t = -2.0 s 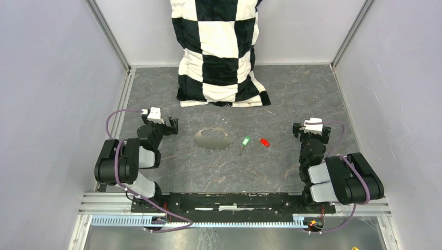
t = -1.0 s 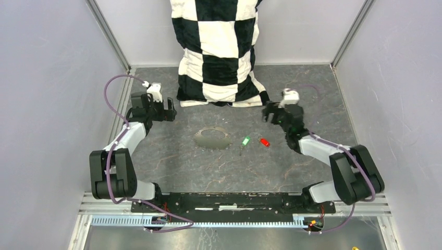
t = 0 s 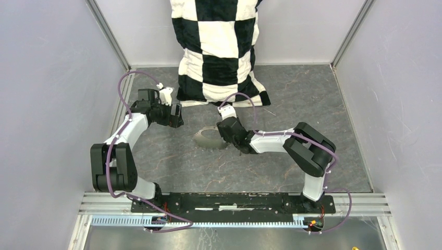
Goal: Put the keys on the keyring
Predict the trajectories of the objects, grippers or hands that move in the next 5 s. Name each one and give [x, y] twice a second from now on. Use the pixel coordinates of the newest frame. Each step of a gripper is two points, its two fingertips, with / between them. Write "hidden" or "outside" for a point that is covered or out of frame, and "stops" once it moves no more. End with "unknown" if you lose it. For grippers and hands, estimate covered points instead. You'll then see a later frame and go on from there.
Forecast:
oval metal keyring plate: [212, 138] [213, 141] [212, 146] [208, 149] [205, 152] [202, 154] [200, 156] stops
robot's left gripper: [168, 119]/[183, 123] [166, 118]/[181, 123] [167, 115]/[182, 121] [176, 118]/[184, 132] [190, 134]/[192, 149] [195, 135]/[197, 145] [197, 139]/[197, 144] [198, 143]/[198, 144] [198, 143]/[198, 143] [198, 143]/[198, 143] [198, 147]/[198, 147]
robot's right gripper: [225, 132]/[234, 128] [227, 131]/[228, 131] [221, 129]/[221, 129] [201, 133]/[201, 133] [199, 134]/[199, 134] [195, 136]/[195, 136] [193, 138]/[193, 138] [192, 138]/[192, 138] [192, 139]/[192, 137] [205, 139]/[206, 126] [208, 150]/[208, 139]

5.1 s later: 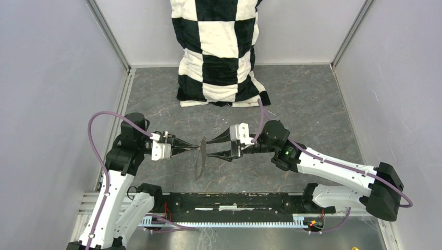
oval metal keyring plate: [200, 158] [205, 160] [206, 160] [205, 159] [206, 160] [206, 164] [208, 169] [204, 170] [206, 171] [207, 170] [207, 167]
robot's left gripper: [200, 148]/[200, 148] [204, 151]/[204, 151] [205, 146]/[204, 151] [204, 147]/[204, 149] [203, 149]/[203, 149] [203, 151]/[203, 151] [204, 158]/[204, 158] [202, 162]/[202, 162] [202, 163]/[202, 163] [205, 157]/[205, 157] [205, 155]/[205, 155]
robot's right gripper: [206, 154]/[206, 143] [203, 149]/[203, 149] [206, 148]/[206, 148] [203, 148]/[203, 148] [203, 150]/[203, 150] [224, 152]/[226, 137] [227, 152]/[232, 137] [232, 148]/[238, 135] [218, 161]/[219, 149] [209, 163]/[209, 151] [202, 158]/[202, 153]

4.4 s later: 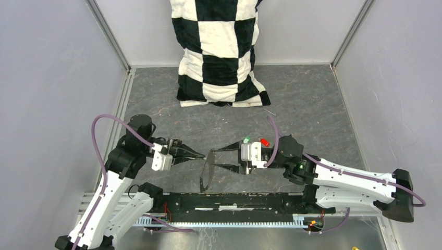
robot's right gripper: [211, 163]/[211, 151] [203, 160]/[203, 153] [203, 158]/[203, 149] [205, 153]/[205, 153] [214, 153]/[214, 153] [208, 155]/[208, 155] [206, 155]/[206, 155] stops

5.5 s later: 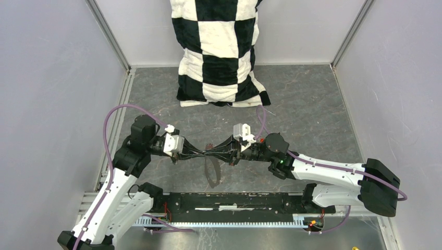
oval metal keyring plate: [212, 166] [207, 164] [208, 166] [207, 165] [208, 163] [213, 163] [217, 163] [218, 162] [222, 162] [218, 162] [214, 162]
robot's left gripper: [206, 155]/[206, 155] [205, 155]/[205, 155] [205, 155]/[205, 155] [205, 155]/[205, 155] [205, 155]/[205, 155] [205, 150]/[205, 159] [209, 146]/[209, 155] [216, 148]/[214, 157] [218, 148]/[218, 153] [216, 148]/[215, 151] [213, 152]/[213, 152]
robot's right gripper: [204, 153]/[204, 153] [202, 156]/[202, 154] [202, 156]/[202, 148] [203, 155]/[202, 150] [202, 152]/[202, 152] [213, 152]/[213, 152] [213, 149]/[213, 149] [211, 148]/[211, 148] [211, 147]/[211, 147] [212, 149]/[212, 149] [213, 157]/[212, 151]

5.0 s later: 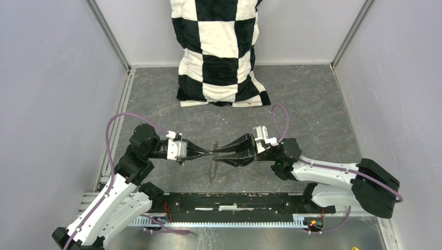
robot's right gripper: [213, 158]/[213, 151] [218, 157]/[218, 145] [237, 140]/[244, 133] [241, 147]/[248, 141] [239, 147]/[244, 141] [241, 144]/[244, 141] [240, 143]/[240, 143] [238, 156]/[238, 156] [239, 159]/[243, 155] [237, 157]/[249, 145] [239, 163]/[248, 153]

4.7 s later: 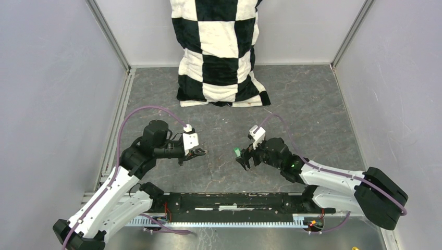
key with green tag: [238, 153] [238, 153] [238, 153] [238, 153] [238, 154] [226, 157] [213, 159] [206, 156] [205, 155] [207, 152] [220, 153]
robot's right gripper: [236, 159]/[249, 146] [239, 161]/[246, 154] [238, 157]/[242, 153] [240, 156]/[242, 154] [241, 154]/[241, 154] [231, 152]/[231, 152] [217, 154]/[217, 154] [209, 149]/[209, 149] [208, 149]/[208, 149] [212, 146]/[212, 146] [228, 150]/[228, 150]

